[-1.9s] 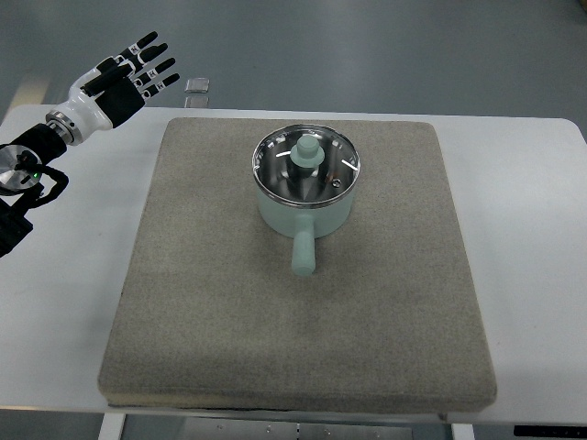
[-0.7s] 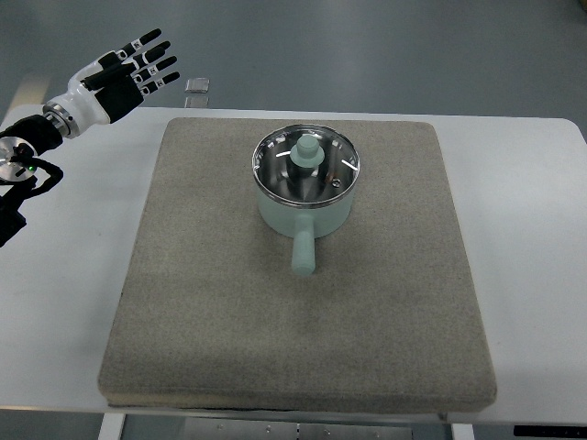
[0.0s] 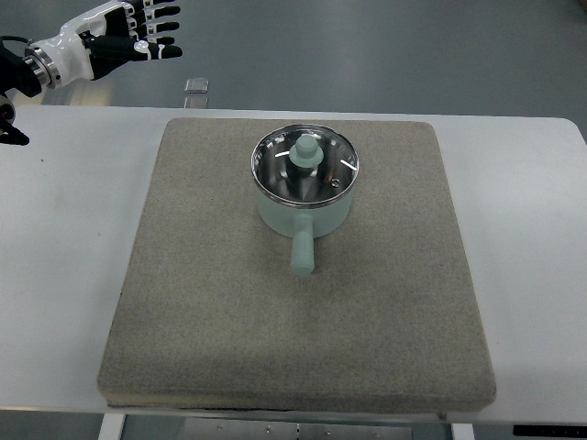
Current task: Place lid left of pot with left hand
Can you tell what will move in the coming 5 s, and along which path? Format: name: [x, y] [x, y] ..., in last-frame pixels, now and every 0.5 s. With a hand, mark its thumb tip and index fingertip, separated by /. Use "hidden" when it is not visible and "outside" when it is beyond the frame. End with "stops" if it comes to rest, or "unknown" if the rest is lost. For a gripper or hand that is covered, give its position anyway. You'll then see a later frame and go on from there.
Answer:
glass lid with mint green knob: [306, 165] [306, 165] [306, 165] [306, 165] [306, 165] [306, 165] [306, 165] [306, 165] [306, 165] [305, 164] [308, 151]
black and white robot hand: [181, 52]/[175, 1] [223, 72]/[239, 1] [228, 101]/[271, 24] [250, 126]/[306, 62] [266, 137]/[329, 86] [282, 149]/[349, 107] [290, 162]/[355, 120] [289, 165]/[344, 134] [293, 162]/[331, 143] [298, 156]/[322, 147] [302, 140]/[322, 133]

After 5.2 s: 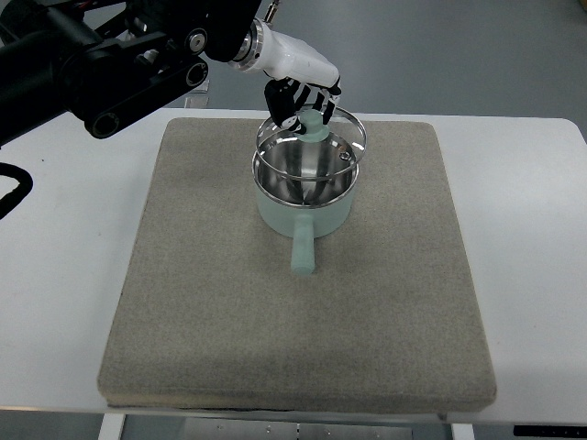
glass lid with mint green knob: [311, 142] [249, 146] [188, 149] [172, 179] [185, 174] [191, 172] stops
black and white robot hand: [304, 131]/[325, 124] [242, 136]/[262, 127] [181, 140]/[200, 131] [166, 172]/[184, 163] [177, 170]/[198, 152] [179, 171]/[217, 116] [194, 124]/[196, 58] [190, 98]/[173, 47] [176, 82]/[167, 44] [162, 74]/[161, 46] [142, 67]/[141, 42]

